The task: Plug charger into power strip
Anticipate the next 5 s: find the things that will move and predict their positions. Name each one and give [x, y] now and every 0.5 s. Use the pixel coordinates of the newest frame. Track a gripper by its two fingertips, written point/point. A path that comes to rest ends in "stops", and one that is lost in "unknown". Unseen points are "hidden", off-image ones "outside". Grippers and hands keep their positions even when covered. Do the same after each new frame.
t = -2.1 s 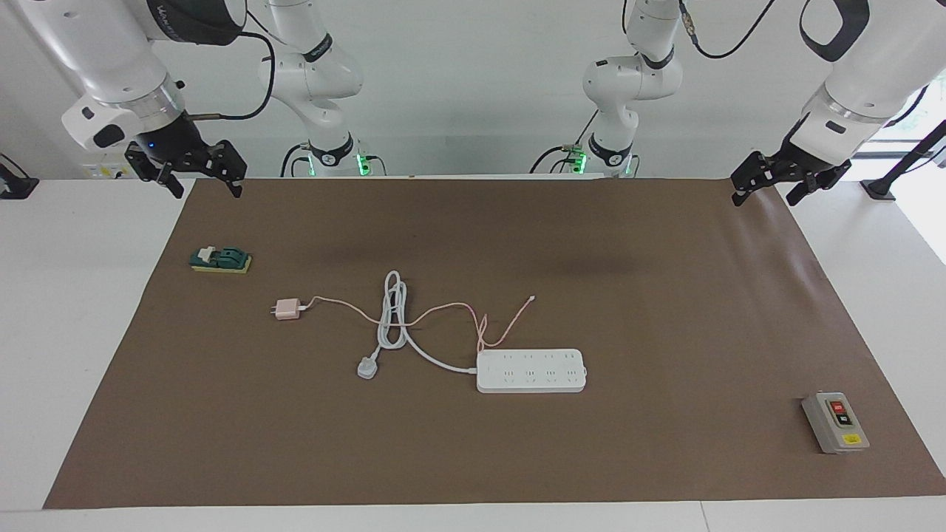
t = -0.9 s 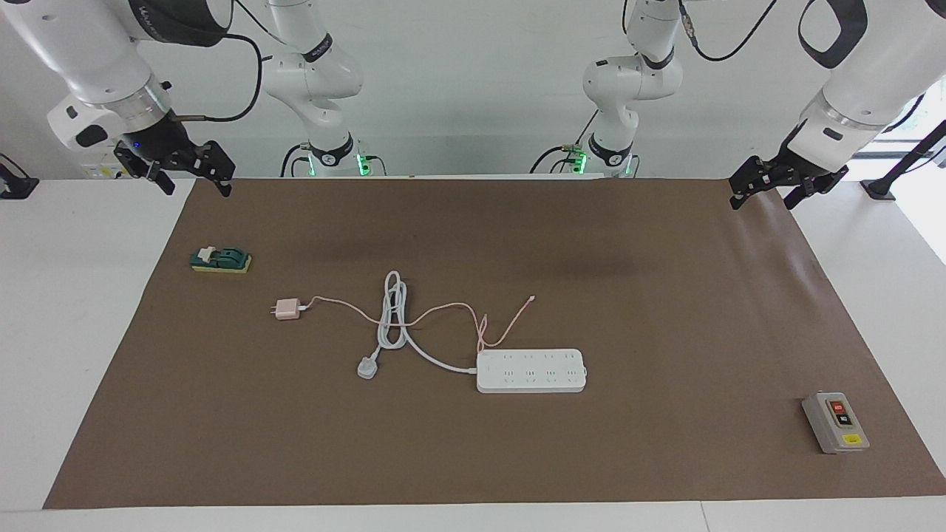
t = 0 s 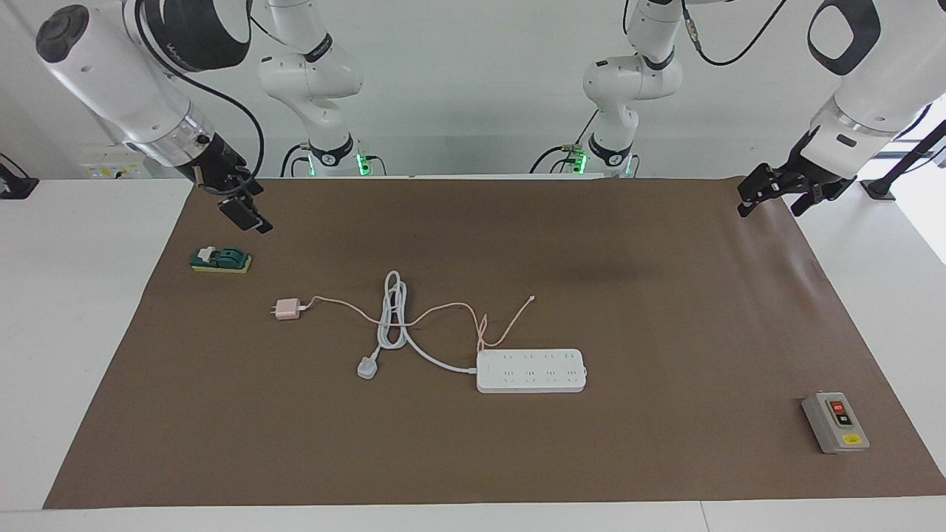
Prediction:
pink charger with cable: [287, 309] [287, 309] [287, 309] [287, 309] [287, 309] [287, 309] [287, 309] [300, 303] [330, 290] [387, 276] [434, 275]
robot's left gripper: [745, 212]/[794, 210] [706, 216]/[752, 221] [658, 221]/[691, 237] [636, 235]/[642, 259] [611, 274]/[606, 301] [570, 275]/[561, 298] [538, 266]/[532, 287] [516, 262]/[511, 284] stops
robot's right gripper: [257, 193]/[266, 228] [273, 237]/[268, 277] [270, 249]/[265, 287] [268, 273]/[265, 308] [273, 284]/[268, 319] [282, 290]/[277, 324] [289, 298]/[286, 321] [290, 301]/[288, 318] [326, 287]/[323, 306] [390, 261]/[388, 281] [446, 262]/[444, 282]

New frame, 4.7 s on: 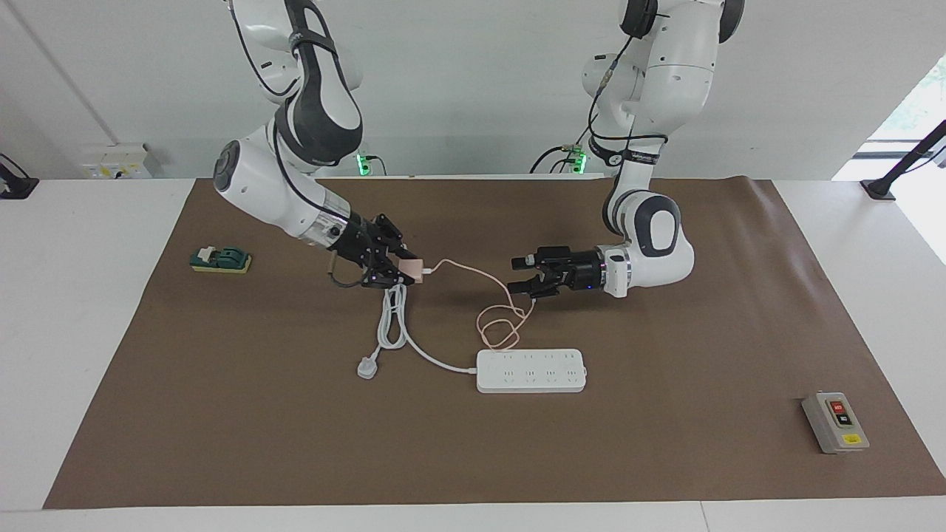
pink charger with cable: [411, 270] [448, 278] [482, 285] [497, 292] [511, 287] stops
robot's left gripper: [515, 266]/[511, 289] [517, 268]/[513, 291] [517, 269]/[513, 292] [517, 269]/[513, 292] [517, 269]/[512, 292] [517, 270]/[512, 292] [525, 278]/[521, 301] [524, 280]/[520, 303] [520, 280]/[516, 302] [512, 286]/[511, 297] [511, 288]/[510, 296]
robot's right gripper: [412, 262]/[411, 282] [460, 261]/[457, 280] [486, 277]/[484, 296] [498, 285]/[497, 304] [512, 277]/[511, 296] stops

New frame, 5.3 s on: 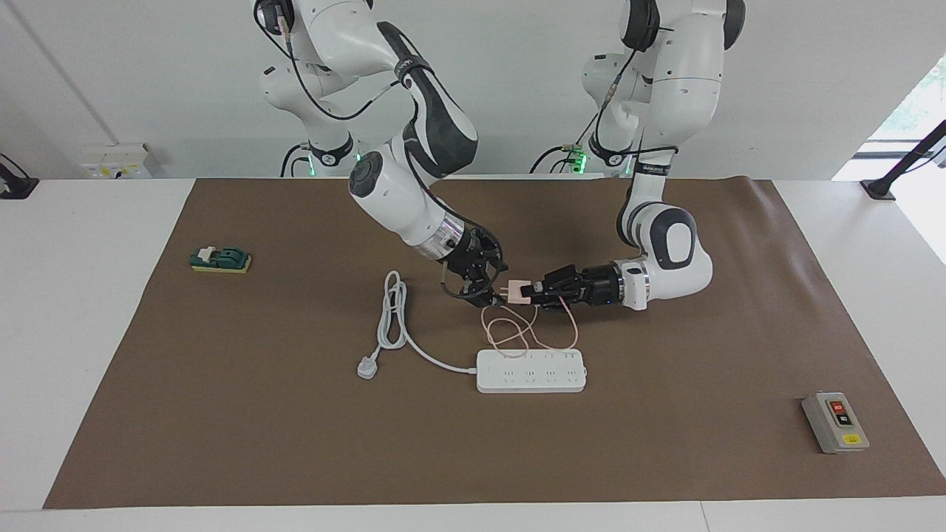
pink charger with cable: [519, 291] [563, 268] [629, 219] [665, 213] [693, 214] [700, 216] [696, 227] [682, 249] [645, 301] [613, 336] [589, 348]
robot's left gripper: [524, 293]/[523, 301] [565, 274]/[568, 281] [631, 222]/[640, 226] [667, 215]/[679, 216] [695, 218]/[709, 218] [707, 222]/[718, 217] [725, 221]/[735, 213] [692, 254]/[695, 242] [655, 310]/[651, 296] [627, 344]/[623, 330] [599, 355]/[595, 341]
robot's right gripper: [503, 272]/[501, 303] [451, 267]/[455, 304] [336, 244]/[361, 273] [240, 214]/[279, 231] [220, 200]/[263, 212] [215, 206]/[263, 210] [197, 209]/[246, 210] [194, 207]/[242, 209] [191, 204]/[240, 206] stops

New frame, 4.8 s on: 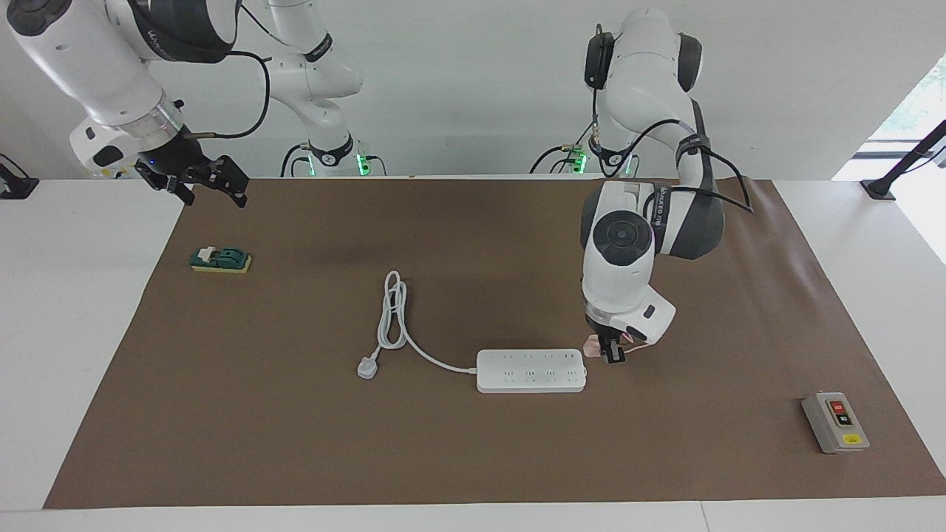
pink charger with cable: [596, 346] [582, 350] [578, 352] [576, 354] [576, 355] [574, 355] stops
robot's left gripper: [608, 351]/[604, 337] [593, 355]/[589, 341] [588, 357]/[584, 343] [587, 358]/[583, 344] [586, 361]/[582, 347] [579, 359]/[576, 345] [572, 355]/[570, 342] [576, 354]/[574, 340] stops

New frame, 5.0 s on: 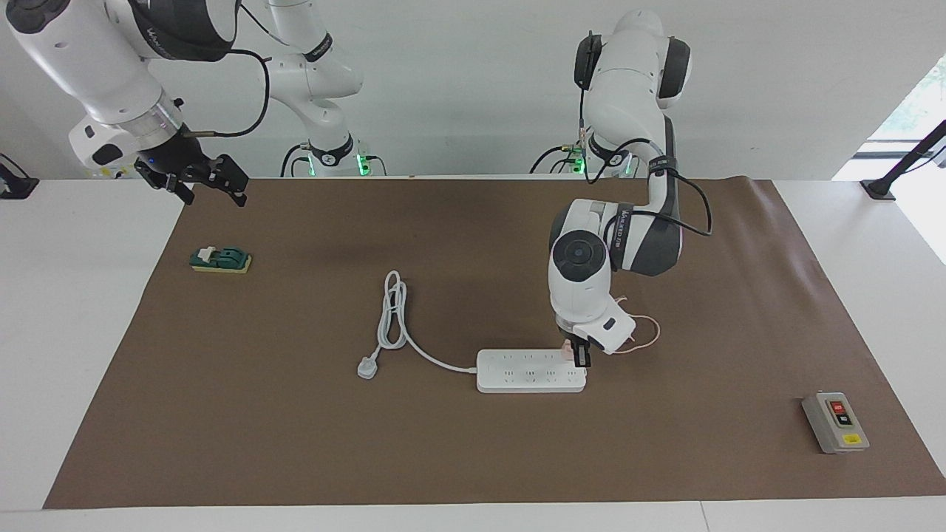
robot's left gripper: [581, 355]/[580, 341] [580, 358]/[578, 344] [579, 358]/[578, 345] [576, 359]/[575, 341] [589, 360]/[588, 320] [646, 326]/[647, 284] [765, 296]/[783, 260] [832, 211]/[865, 185] [787, 184]/[829, 170] [743, 194]/[789, 186] [729, 193]/[775, 186]

